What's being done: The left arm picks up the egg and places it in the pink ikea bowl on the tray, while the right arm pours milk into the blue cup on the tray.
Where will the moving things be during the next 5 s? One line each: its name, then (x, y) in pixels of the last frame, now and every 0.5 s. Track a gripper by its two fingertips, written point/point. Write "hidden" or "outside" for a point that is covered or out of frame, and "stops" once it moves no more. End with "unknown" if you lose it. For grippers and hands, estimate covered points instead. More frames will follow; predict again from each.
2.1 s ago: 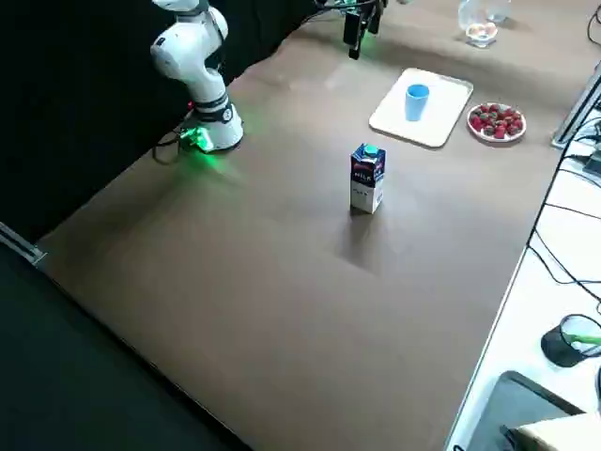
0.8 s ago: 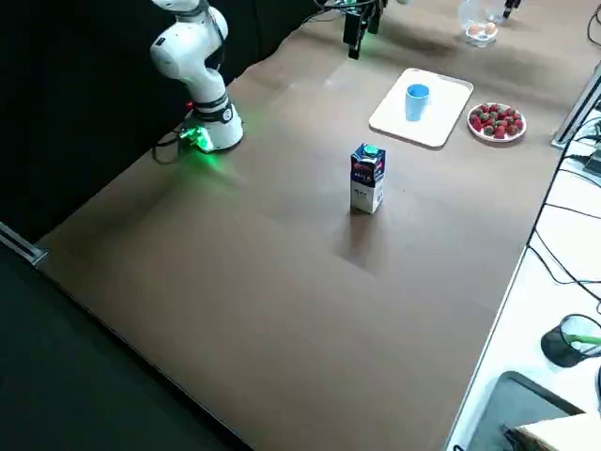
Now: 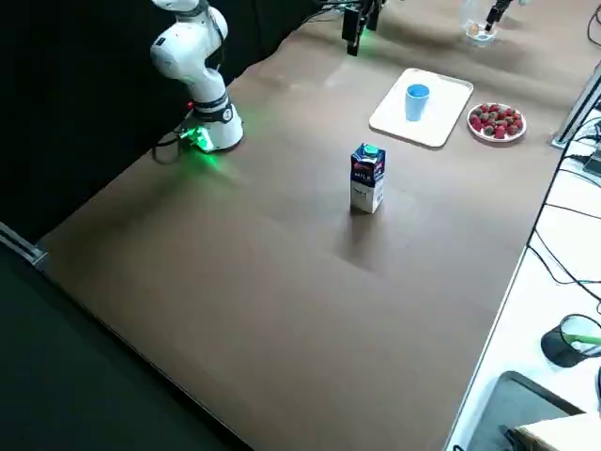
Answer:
light brown egg: (489, 28) (489, 28) (489, 28) (489, 28) (489, 28) (489, 28) (489, 28) (489, 28) (497, 22) (489, 23) (471, 27)
left gripper: (352, 54)/(347, 40) (351, 54)/(346, 40) (350, 54)/(345, 40) (349, 55)/(345, 41) (353, 80)/(350, 64) (358, 112)/(357, 93) (363, 144)/(362, 124) (370, 183)/(356, 170) (375, 193)/(352, 179) stops
right gripper: (487, 31)/(496, 22) (484, 33)/(493, 22) (484, 32)/(492, 23) (484, 32)/(492, 23) (485, 32)/(492, 23) (485, 33)/(491, 24) (486, 34)/(491, 24) (486, 34)/(492, 24) (493, 27)/(499, 18) (485, 26)/(491, 18) (467, 30)/(473, 23)

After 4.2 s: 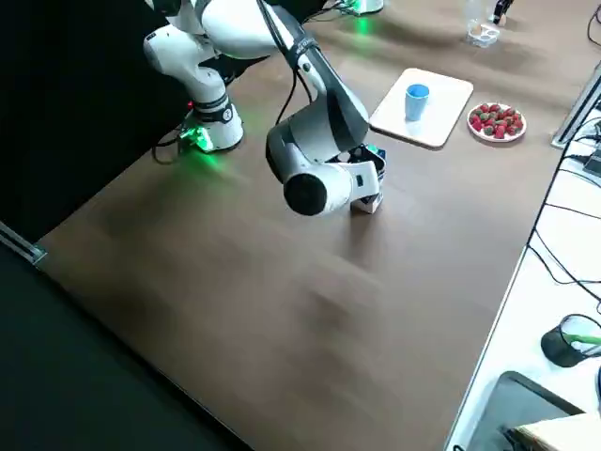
blue and white milk carton: (367, 179) (367, 179) (367, 179) (367, 179) (367, 179) (368, 179) (372, 176) (377, 172) (384, 155) (394, 126) (399, 104)
light brown egg: (500, 20) (481, 24) (463, 29) (445, 38) (427, 63) (429, 74) (430, 79) (429, 82) hidden hidden hidden
left gripper: (377, 195)/(350, 181) (378, 194)/(352, 180) (380, 193)/(354, 179) (381, 192)/(355, 178) (382, 191)/(356, 178) (381, 189)/(357, 178) (384, 185)/(360, 175) (388, 181)/(365, 171) (396, 163)/(373, 152) (406, 131)/(383, 119) (411, 107)/(390, 93)
right gripper: (496, 23)/(501, 15) (478, 28)/(484, 20) (460, 32)/(466, 24) (443, 40)/(448, 33) (425, 67)/(430, 59) (427, 77)/(431, 69) (433, 77)/(438, 69) (441, 75)/(446, 65) outside outside outside

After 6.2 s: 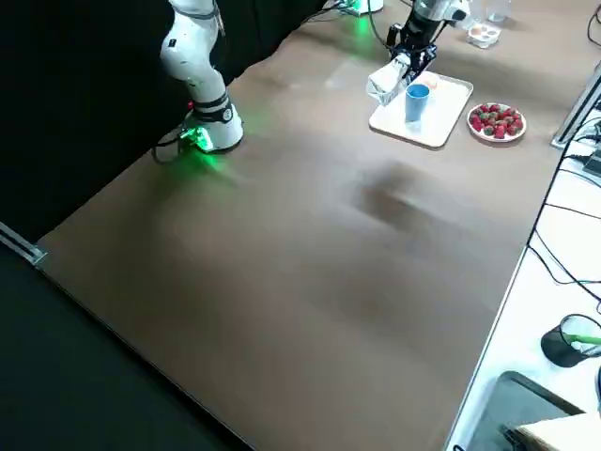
blue and white milk carton: (400, 74) (400, 74) (399, 73) (399, 73) (397, 77) (398, 81) (399, 86) (396, 100) (391, 123) (390, 142) (384, 156)
left gripper: (411, 75)/(395, 62) (411, 75)/(395, 62) (411, 75)/(395, 61) (410, 75)/(395, 62) (409, 78)/(394, 64) (410, 83)/(394, 69) (411, 88)/(395, 74) (408, 102)/(391, 88) (404, 125)/(383, 113) (403, 147)/(379, 136) (396, 165)/(372, 155)

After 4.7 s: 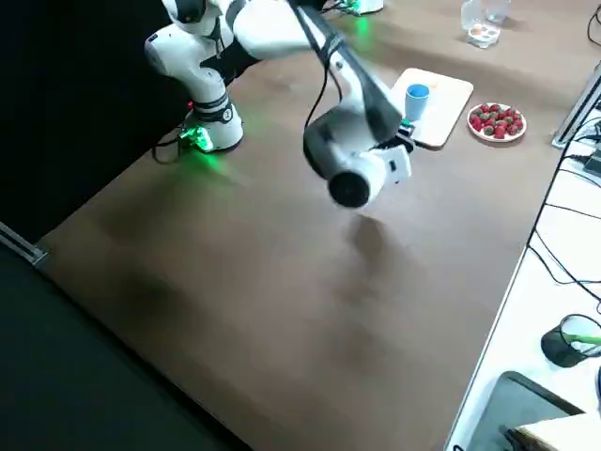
blue and white milk carton: (390, 150) (379, 162) (369, 173) (365, 174) (362, 175) stops
left gripper: (402, 158)/(377, 148) (391, 171)/(367, 161) (380, 184)/(356, 175) (378, 186)/(351, 178) (376, 188)/(347, 182) (375, 189)/(343, 184) (377, 186)/(347, 179) (379, 182)/(350, 174) (382, 165)/(360, 156) (384, 135)/(375, 126) (387, 106)/(390, 95)

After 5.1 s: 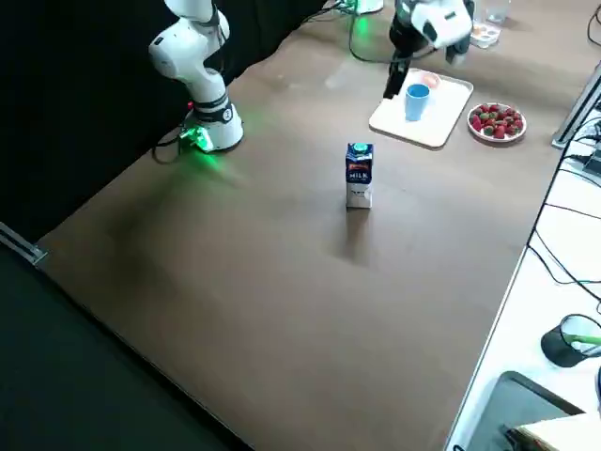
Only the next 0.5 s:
left gripper: (388, 98)/(393, 87) (369, 70)/(368, 56)

